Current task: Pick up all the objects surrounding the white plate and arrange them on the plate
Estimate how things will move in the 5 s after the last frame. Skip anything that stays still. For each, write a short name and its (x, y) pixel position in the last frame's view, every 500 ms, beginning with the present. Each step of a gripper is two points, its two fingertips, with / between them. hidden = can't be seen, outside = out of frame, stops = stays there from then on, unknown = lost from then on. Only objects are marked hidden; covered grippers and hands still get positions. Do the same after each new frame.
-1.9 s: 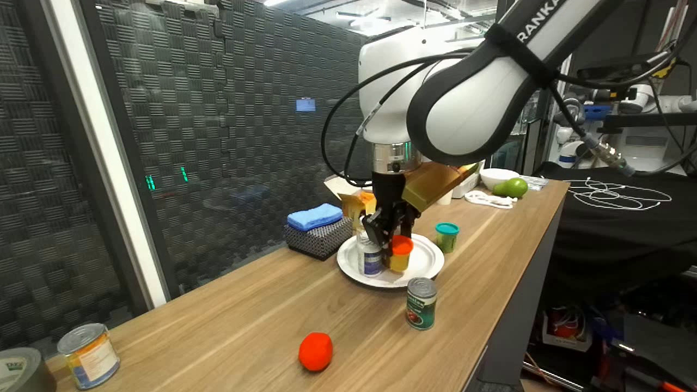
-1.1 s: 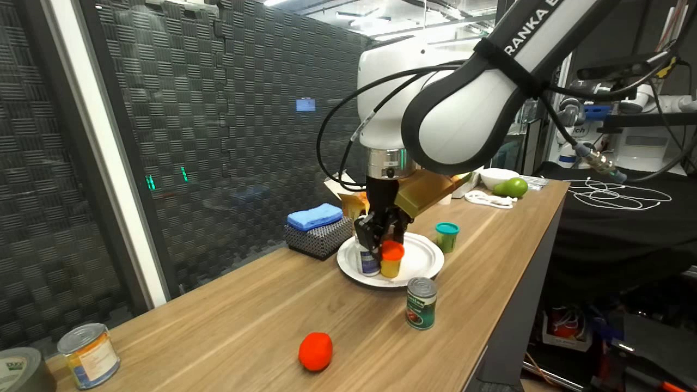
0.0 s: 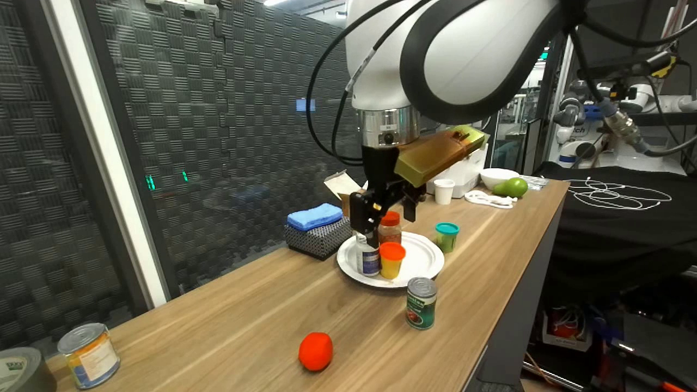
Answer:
green-labelled tin can: (420, 304) (420, 304) (420, 304) (420, 304) (420, 304) (422, 294) (424, 272) (427, 251) (427, 240) (424, 234) (418, 227)
gripper: (407, 220)/(374, 245) (411, 239)/(375, 267) (425, 261)/(388, 291) (437, 278)/(398, 307) (435, 279)/(395, 306) (437, 276)/(398, 302) (429, 284)/(409, 297) (432, 255)/(412, 266) (440, 204)/(421, 211) (433, 222)/(415, 228) (429, 214)/(410, 217)

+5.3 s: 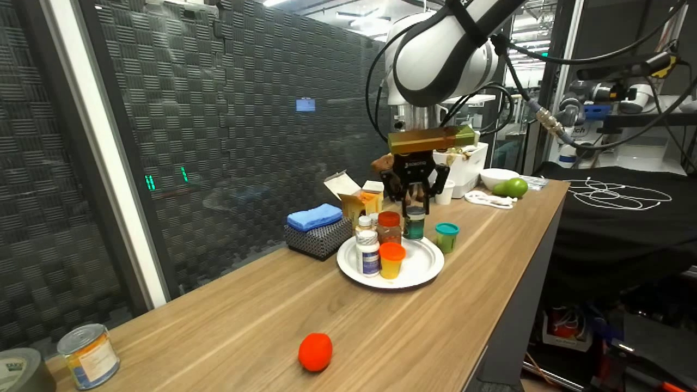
green-labelled tin can: (414, 223) (403, 222) (393, 222) (384, 225) (376, 228) stops
gripper: (426, 213)/(406, 215) (415, 214)/(396, 216) (405, 214)/(386, 216) (401, 219)/(382, 222) (401, 219)/(380, 222) (409, 209)/(371, 213) (427, 189)/(388, 190) (464, 206)/(421, 206) (478, 236)/(436, 230) (476, 230)/(437, 221) (468, 222)/(430, 212)

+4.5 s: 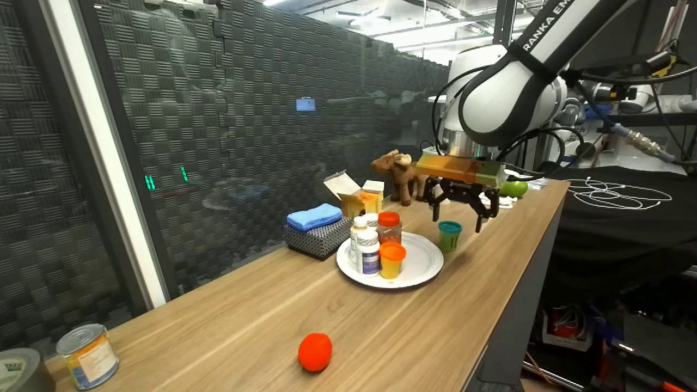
gripper: (477, 231)/(437, 221) (469, 222)/(431, 212) (461, 220)/(423, 210) (461, 219)/(423, 211) (470, 240)/(429, 232) (475, 235)/(435, 228) (465, 224)/(426, 216) (462, 219)/(424, 212) (460, 203)/(419, 201) (461, 203)/(421, 202) (467, 216)/(426, 213)

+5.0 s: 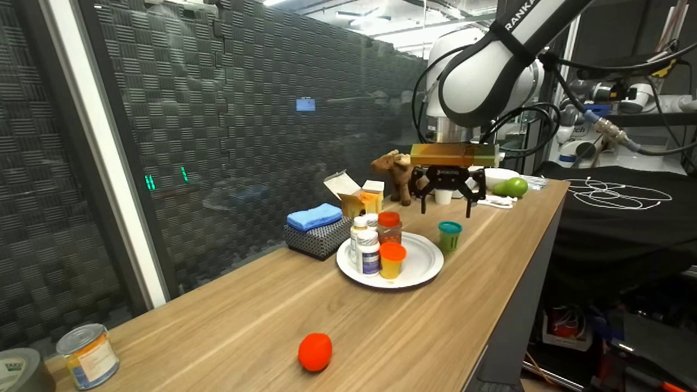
green tub with teal lid: (449, 236) (449, 236) (449, 236) (448, 226) (440, 224) (431, 224) (420, 231) (416, 243) stops
gripper: (467, 216)/(426, 213) (471, 225)/(431, 222) (467, 239)/(435, 234) (458, 231)/(437, 226) (455, 223)/(434, 217) (442, 229)/(420, 223) (431, 234)/(409, 228) (429, 248)/(404, 240) (434, 233)/(397, 220) (426, 202)/(385, 191) (382, 210)/(327, 204)

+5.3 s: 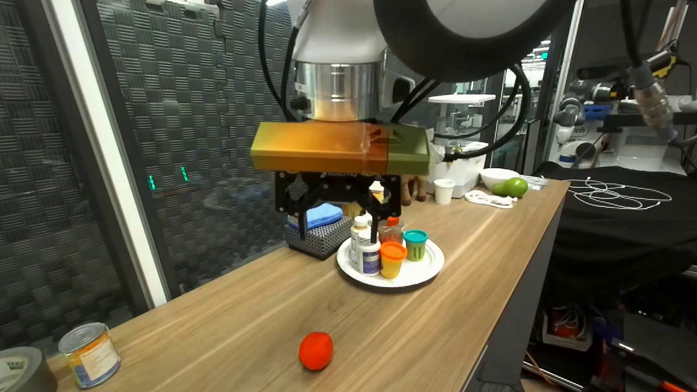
red toy tomato: (316, 352) (316, 352) (316, 352) (316, 352) (317, 349) (320, 345) (322, 315) (358, 245) (406, 229) (425, 235) (427, 246)
gripper: (369, 238)/(306, 235) (372, 294)/(305, 299) (361, 326)/(292, 328) (348, 335)/(282, 334) (345, 339)/(282, 337) (338, 354)/(300, 353) (338, 324)/(308, 322) (369, 244)/(343, 240) (426, 234)/(400, 230) (437, 242)/(413, 237) (439, 253)/(414, 248)

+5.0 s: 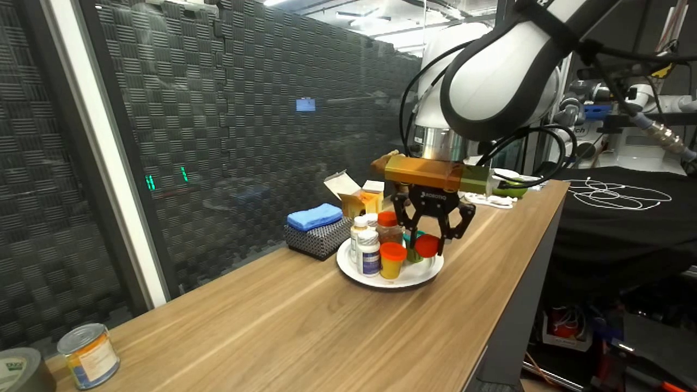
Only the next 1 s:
red toy tomato: (427, 246) (413, 260) (414, 264)
gripper: (439, 253)/(414, 248) (440, 250)/(399, 238) (457, 230)/(413, 220)

